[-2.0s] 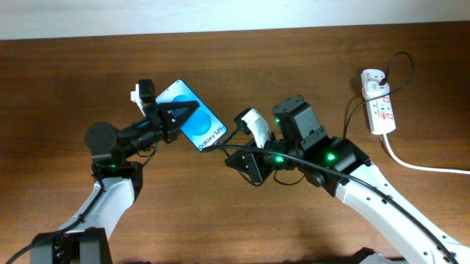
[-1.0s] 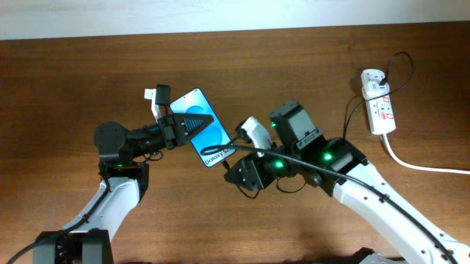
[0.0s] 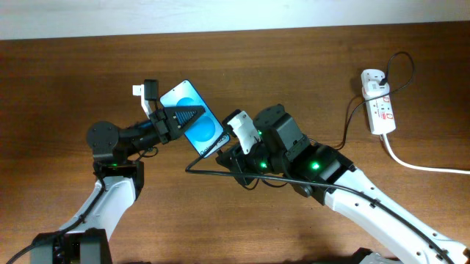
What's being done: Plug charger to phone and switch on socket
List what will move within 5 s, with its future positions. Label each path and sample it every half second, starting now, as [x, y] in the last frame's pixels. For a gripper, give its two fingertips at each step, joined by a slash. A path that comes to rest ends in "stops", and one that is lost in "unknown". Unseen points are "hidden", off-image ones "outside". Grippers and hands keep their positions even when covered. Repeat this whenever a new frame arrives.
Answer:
blue-screen Galaxy phone: [195, 119] [201, 127] [212, 131] [218, 131] [218, 130] [217, 130] [219, 134] [221, 139] [219, 139] stops
robot's left gripper: [204, 110]/[204, 110] [210, 118]/[210, 118] [209, 119]/[209, 118] [231, 116]/[232, 115] [239, 114]/[239, 113] [230, 129]/[231, 128] [224, 134]/[224, 134] [227, 137]/[234, 133] [219, 139]/[234, 133] [212, 139]/[230, 132] [201, 139]/[223, 133]
robot's right gripper: [219, 157]/[220, 157] [217, 166]/[230, 156] [245, 150]/[268, 140] [257, 145]/[282, 135] [264, 141]/[299, 129] [300, 135]/[342, 126] [301, 139]/[343, 130] [289, 140]/[328, 133] [287, 141]/[326, 133] stops

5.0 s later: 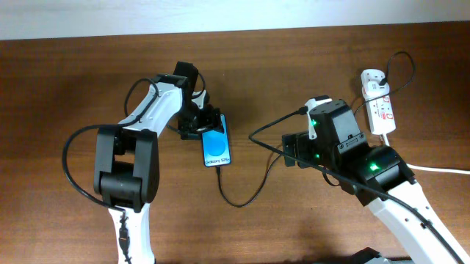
robot's left gripper: [201, 139]/[223, 133] [153, 120]/[186, 113] [106, 173]/[148, 161] [104, 180]/[146, 168] [72, 208]/[113, 192] [84, 237]/[125, 218] [84, 237]/[125, 218] [84, 237]/[125, 218] [84, 237]/[125, 218] [82, 239]/[122, 218] [75, 247]/[114, 223]
robot's right gripper: [285, 142]/[323, 134] [296, 153]/[296, 153] [399, 144]/[399, 144] [402, 102]/[402, 102] [388, 95]/[388, 95] [385, 100]/[385, 100] [385, 100]/[385, 100] [382, 100]/[382, 100] [379, 101]/[379, 101] [425, 113]/[425, 113] outside

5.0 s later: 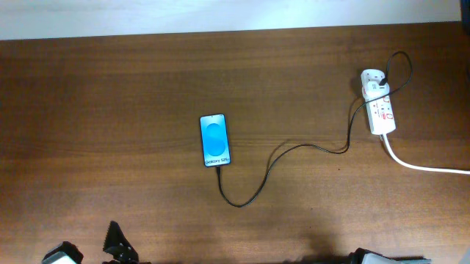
robot's left gripper: [75, 247]/[114, 223] [107, 173]/[142, 163] [119, 171]/[155, 165] [119, 171]/[155, 165] stops
robot's right gripper: outside [408, 8]/[415, 13] [439, 42]/[460, 48] [415, 77]/[446, 75] [451, 180]/outside [446, 194]/outside outside outside outside [413, 170]/outside [345, 150]/[387, 151]

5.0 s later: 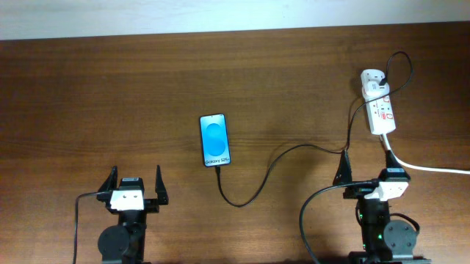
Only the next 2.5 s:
robot's right gripper: [345, 150]/[387, 151] [338, 157]/[377, 158] stops

